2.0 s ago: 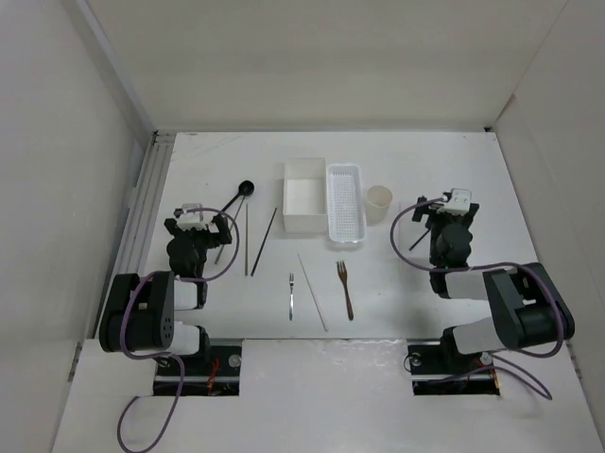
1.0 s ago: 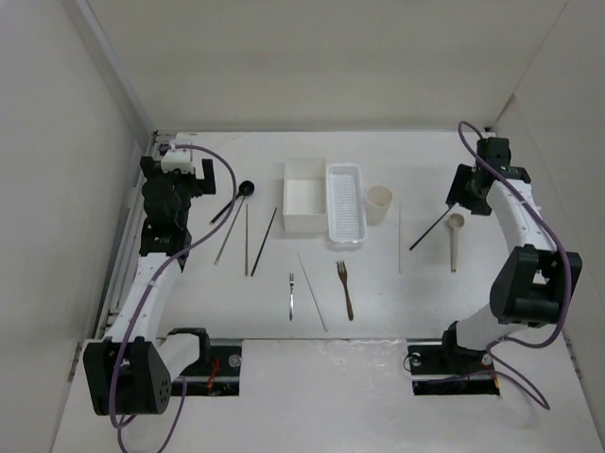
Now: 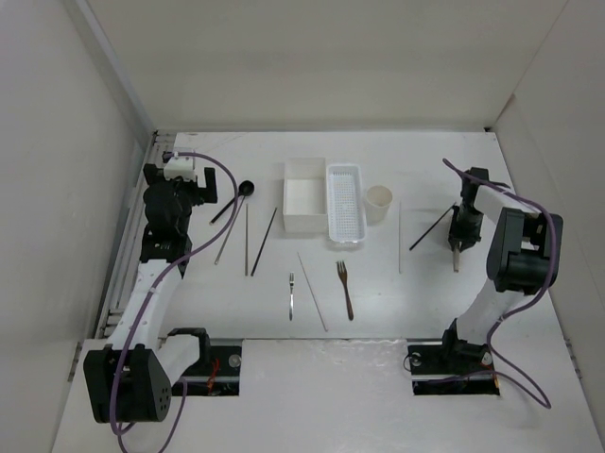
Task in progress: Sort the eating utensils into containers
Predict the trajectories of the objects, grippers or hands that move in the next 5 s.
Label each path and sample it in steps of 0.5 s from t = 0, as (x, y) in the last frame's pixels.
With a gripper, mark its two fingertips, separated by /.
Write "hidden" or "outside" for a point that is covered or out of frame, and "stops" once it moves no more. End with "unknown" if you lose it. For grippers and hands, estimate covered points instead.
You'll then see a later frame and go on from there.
beige spoon: (457, 242) (458, 201) (368, 174) (328, 160) (318, 175) (314, 184) (310, 189) (309, 193) (303, 193) (314, 192) (315, 192)
robot's left gripper: (170, 171)/(209, 173) (170, 171)/(209, 173) (176, 174)/(214, 177) (177, 177)/(215, 179) (178, 183)/(215, 184) (178, 185)/(215, 186) (188, 188)/(212, 191) (206, 182)/(228, 192) (221, 181)/(240, 195) (217, 189)/(231, 203) (222, 198)/(223, 199)
robot's right gripper: (454, 249)/(460, 251) (458, 205)/(459, 206) (362, 167)/(363, 168) (322, 160)/(323, 160) (317, 179)/(318, 179) (311, 188)/(318, 188) (311, 177)/(322, 177) (343, 119)/(361, 119) (345, 125)/(362, 124) (355, 120)/(372, 120) (365, 117)/(382, 117)

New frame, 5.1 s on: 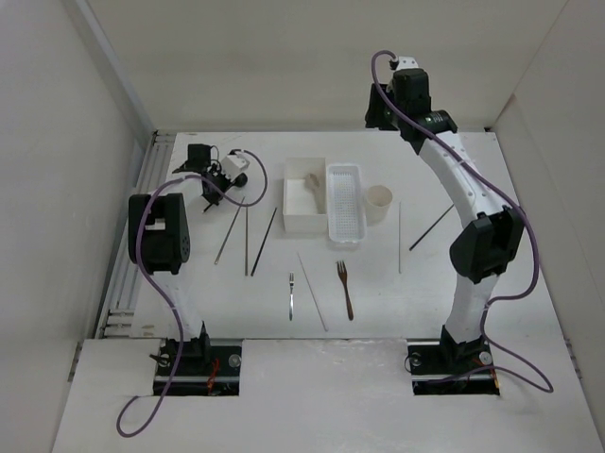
black spoon: (228, 191) (233, 135) (303, 153) (303, 180) (306, 191) stops
black chopstick: (433, 226) (433, 226) (433, 226) (433, 226) (433, 226) (433, 226) (433, 225) (426, 222) (413, 220) (409, 220) (406, 220)
robot's left gripper: (221, 197)/(222, 198) (230, 145)/(232, 145) (301, 162)/(303, 162) (292, 182)/(302, 182) (275, 148)/(297, 148) (225, 152)/(258, 146) (224, 154)/(256, 147) (223, 154)/(256, 147) (225, 154)/(258, 146) (224, 155)/(258, 148) (225, 159)/(258, 152)
robot's right gripper: (366, 116)/(384, 117) (374, 122)/(391, 123) (387, 137)/(405, 138) (394, 142)/(423, 147) (438, 193)/(453, 201) (429, 220)/(443, 228) (437, 221)/(437, 221) (439, 197)/(439, 197) (430, 161)/(447, 163) (400, 213)/(413, 212) (404, 219)/(410, 219)

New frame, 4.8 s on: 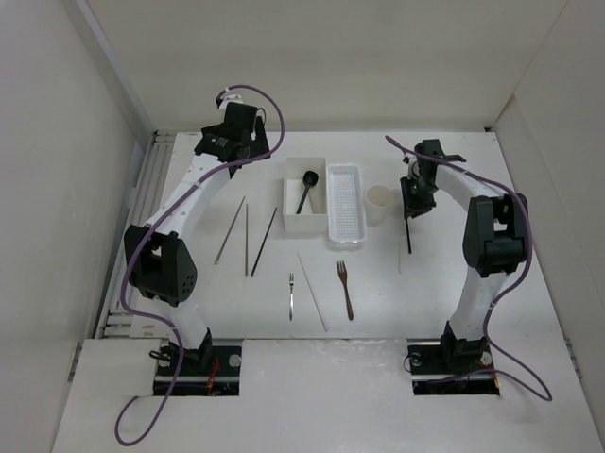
black chopstick: (406, 220) (406, 220) (408, 220) (413, 213) (410, 149) (347, 178) (346, 198) (348, 207) stops
robot's left gripper: (225, 159)/(258, 152) (225, 160)/(258, 152) (224, 159)/(258, 152) (224, 161)/(257, 154) (222, 160)/(255, 153) (220, 162)/(254, 155) (219, 164)/(253, 157) (217, 168)/(251, 161) (217, 180)/(248, 179) (218, 217)/(242, 227) (225, 224)/(232, 227)
robot's right gripper: (405, 217)/(410, 217) (405, 223)/(411, 223) (409, 223)/(409, 223) (415, 215)/(415, 215) (408, 137)/(408, 137) (346, 177)/(346, 177) (347, 198)/(347, 198) (349, 209)/(349, 209) (346, 193)/(352, 193) (351, 172)/(357, 172) (354, 172)/(360, 171)

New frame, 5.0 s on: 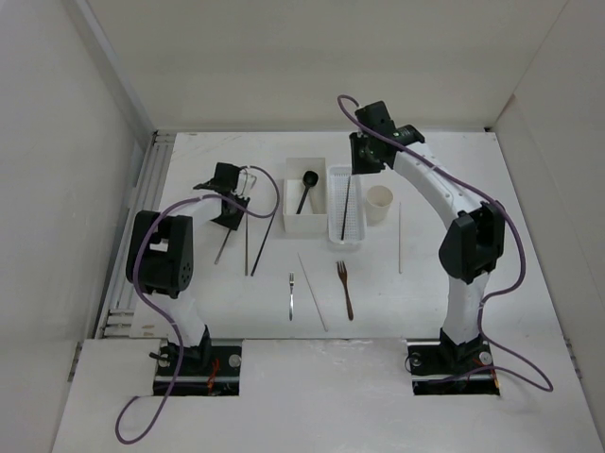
metal chopstick: (230, 230) (226, 228) (229, 189) (233, 116) (244, 111) (256, 116) (318, 136) (349, 180) (349, 192) (350, 195) (352, 203)
robot's left gripper: (225, 224)/(232, 227) (227, 225)/(228, 225) (229, 187)/(231, 187) (234, 109)/(236, 109) (244, 109)/(245, 108) (250, 112)/(252, 112) (227, 121)/(260, 113) (220, 138)/(253, 130) (214, 145)/(247, 136) (214, 150)/(247, 141) (214, 152)/(247, 143)
robot's right gripper: (354, 172)/(360, 171) (364, 163)/(370, 163) (347, 160)/(356, 159) (247, 140)/(264, 128) (244, 140)/(256, 135) (248, 144)/(248, 144) (316, 152)/(316, 152) (348, 210)/(348, 210) (349, 215)/(349, 215) (350, 219)/(350, 219) (351, 225)/(351, 225)

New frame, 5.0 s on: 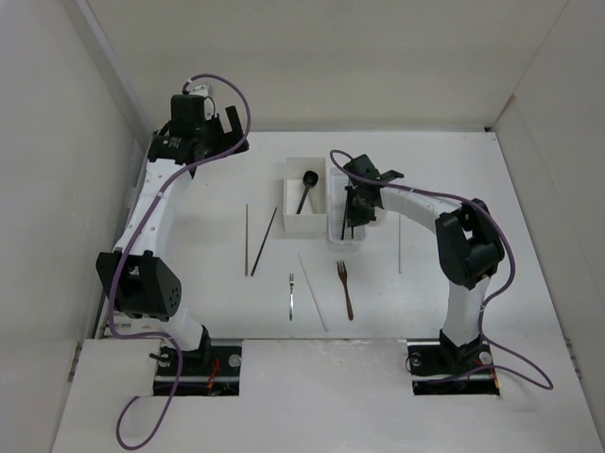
metal chopstick: (247, 240) (247, 240) (247, 240) (247, 240) (243, 239) (232, 217) (247, 168) (263, 140) stops
robot's left gripper: (214, 152)/(247, 143) (213, 153)/(245, 144) (220, 201)/(241, 201) (233, 234)/(254, 237) (244, 237)/(245, 238) (233, 215)/(235, 215) (249, 141)/(251, 141) (262, 138)/(264, 138) stops
robot's right gripper: (351, 225)/(351, 225) (345, 221)/(353, 221) (346, 166)/(355, 166) (356, 161)/(365, 162) (368, 158)/(377, 159) (361, 158)/(371, 158) (270, 168)/(289, 154) (254, 171)/(261, 165) (260, 162)/(263, 160) (279, 165)/(292, 159) (256, 164)/(264, 161)

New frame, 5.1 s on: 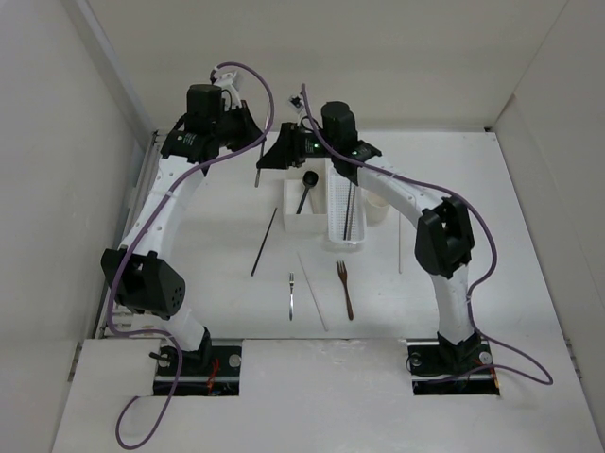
metal chopstick: (264, 141) (265, 140) (298, 149) (352, 167) (350, 200) (343, 208) (335, 209) stops
black chopstick: (264, 242) (264, 242) (264, 242) (264, 242) (264, 242) (264, 242) (264, 242) (264, 241) (261, 239) (256, 238) (253, 233)
robot's left gripper: (264, 137)/(265, 137) (266, 135)/(267, 135) (240, 137)/(272, 130) (214, 167)/(247, 159) (212, 169)/(246, 161) (222, 195)/(238, 192) (252, 232)/(272, 235) (261, 236)/(270, 239) (265, 235)/(267, 235) (259, 230)/(260, 230) (245, 193)/(246, 193)
robot's right gripper: (256, 166)/(263, 164) (258, 157)/(258, 157) (295, 162)/(295, 162) (350, 194)/(350, 194) (350, 212)/(350, 212) (346, 212)/(354, 212) (357, 178)/(365, 178) (380, 166)/(388, 167) (388, 159)/(398, 161) (382, 161)/(391, 163) (330, 168)/(353, 162)

